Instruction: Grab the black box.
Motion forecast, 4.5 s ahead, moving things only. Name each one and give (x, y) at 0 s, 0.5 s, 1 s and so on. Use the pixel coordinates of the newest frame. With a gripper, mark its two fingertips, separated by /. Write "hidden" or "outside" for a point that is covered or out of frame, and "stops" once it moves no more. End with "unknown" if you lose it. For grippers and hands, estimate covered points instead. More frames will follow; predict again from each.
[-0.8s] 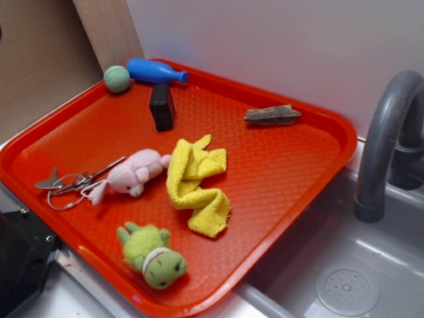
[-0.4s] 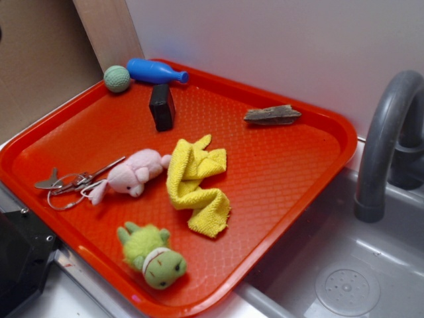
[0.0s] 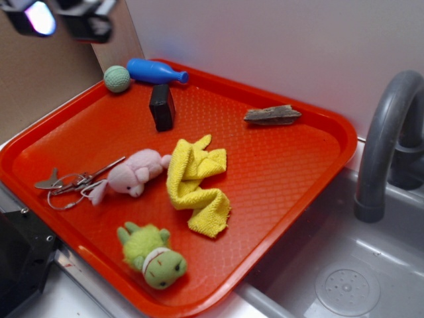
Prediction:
black box: (162, 107) (162, 107) (162, 103) (158, 108) (156, 110) (131, 124) (124, 129) (132, 119) (136, 116) (138, 115)
robot's right gripper: (43, 34)/(86, 39) (145, 79)/(192, 69) (176, 85)/(219, 78) (154, 90)/(198, 84) (153, 90)/(198, 84) (99, 123)/(144, 127) (97, 115)/(139, 117) (128, 113)/(163, 121) (129, 120)/(161, 130) (138, 122)/(162, 129)

